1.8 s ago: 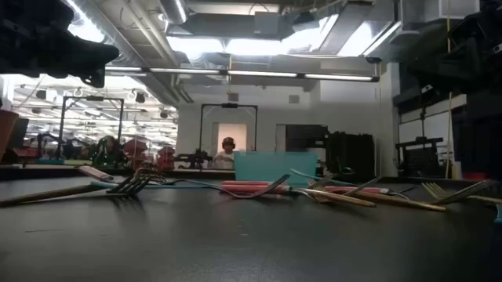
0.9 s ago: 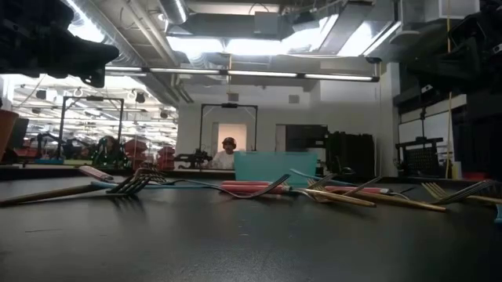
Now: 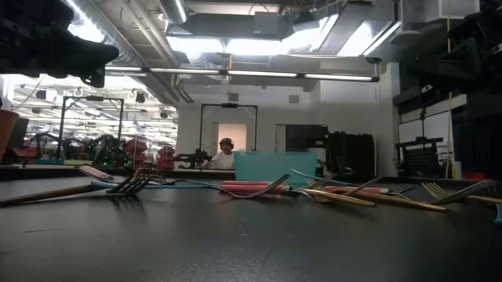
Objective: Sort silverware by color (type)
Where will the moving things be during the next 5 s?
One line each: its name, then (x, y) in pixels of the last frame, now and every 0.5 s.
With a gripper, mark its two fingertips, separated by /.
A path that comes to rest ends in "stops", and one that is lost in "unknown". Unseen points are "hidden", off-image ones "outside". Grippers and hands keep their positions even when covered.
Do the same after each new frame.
right gripper: (409, 66)/(410, 70) (405, 60)/(406, 68) (390, 37)/(385, 56) (366, 33)/(359, 57) (320, 79)/(323, 96) (295, 120)/(305, 132) (296, 152)/(307, 162) (299, 164)/(310, 172) (298, 166)/(309, 174) (292, 177)/(302, 184) (292, 180)/(300, 186)

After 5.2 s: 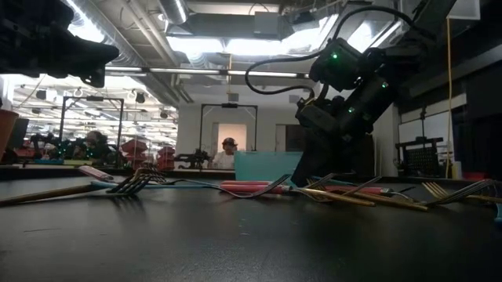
blue-handled fork: (353, 185) (353, 185) (344, 176) (306, 134) (277, 109) (268, 124) (270, 149) (271, 154) (271, 154) (271, 154) (274, 158)
right gripper: (292, 181)/(300, 186) (294, 183)/(298, 186) (289, 178)/(293, 180) (256, 126)/(259, 129) (240, 97)/(242, 100) (247, 120)/(249, 123) (248, 145)/(251, 148) (248, 150)/(251, 153) (248, 150)/(251, 153) (248, 150)/(251, 153) (250, 153)/(256, 155)

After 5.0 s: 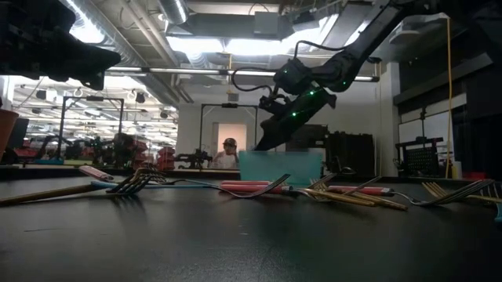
left gripper: (119, 56)/(119, 60) (121, 56)/(121, 60) (123, 41)/(123, 45) (124, 31)/(124, 36) (125, 33)/(125, 38) (125, 36)/(125, 41) (126, 39)/(126, 43) stops
right gripper: (250, 153)/(256, 155) (251, 154)/(259, 156) (252, 149)/(260, 151) (251, 118)/(256, 121) (223, 96)/(226, 99) (211, 130)/(215, 134) (202, 155)/(206, 159) (195, 174)/(199, 178) (189, 189)/(193, 193) stops

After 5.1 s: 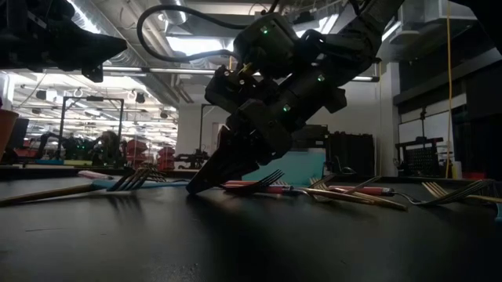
blue-handled fork: (189, 185) (196, 147) (229, 58) (257, 117) (276, 148) hidden hidden hidden hidden hidden hidden
left gripper: (126, 42)/(126, 47) (126, 42)/(126, 47) (126, 42)/(126, 47) (126, 42)/(126, 47) (126, 42)/(126, 47) (126, 42)/(126, 47) (126, 42)/(126, 47) (125, 35)/(125, 39) (124, 16)/(126, 23) (139, 2)/(145, 10) (151, 25)/(161, 27)
right gripper: (187, 190)/(191, 193) (194, 148)/(197, 151) (222, 54)/(225, 58) (252, 116)/(255, 118) (270, 148)/(274, 150) (280, 157)/(283, 159) (282, 160)/(289, 162) (282, 160)/(291, 162) (280, 147)/(289, 150) (277, 108)/(283, 112) (279, 77)/(282, 83)

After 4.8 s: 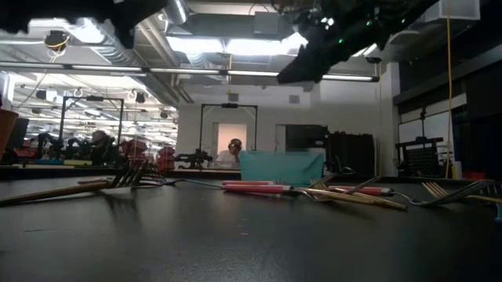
pink-handled fork: (115, 181) (115, 181) (115, 181) (115, 181) (115, 181) (115, 181) (113, 181) (108, 180) (108, 133) (109, 76) (110, 19)
left gripper: (161, 0)/(168, 2) (137, 62)/(149, 64) (114, 124)/(131, 125) (100, 164)/(120, 166) (100, 170)/(120, 172) (93, 179)/(113, 178) (91, 186)/(113, 183) (94, 187)/(108, 185) outside outside outside
right gripper: (277, 78)/(280, 83) (283, 77)/(285, 82) (288, 77)/(291, 81) stops

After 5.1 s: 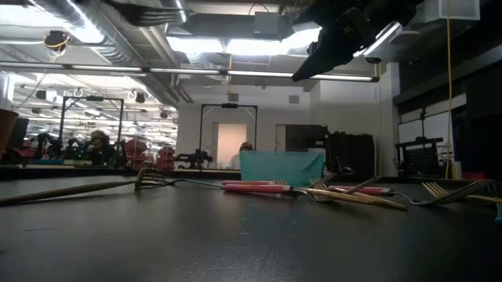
pink-handled fork: (110, 7) (19, 31) (12, 67) (5, 104) hidden hidden hidden hidden hidden hidden hidden
left gripper: outside outside outside outside outside outside outside (110, 54)/(125, 48) (127, 106)/(142, 103) (130, 154)/(147, 150) (130, 167)/(147, 164)
right gripper: (292, 78)/(294, 81) (292, 78)/(294, 81) (292, 78)/(294, 81) (292, 78)/(294, 81) (292, 78)/(294, 81) (292, 78)/(294, 81) (292, 78)/(294, 81) (292, 78)/(294, 81) (297, 84)/(300, 87) stops

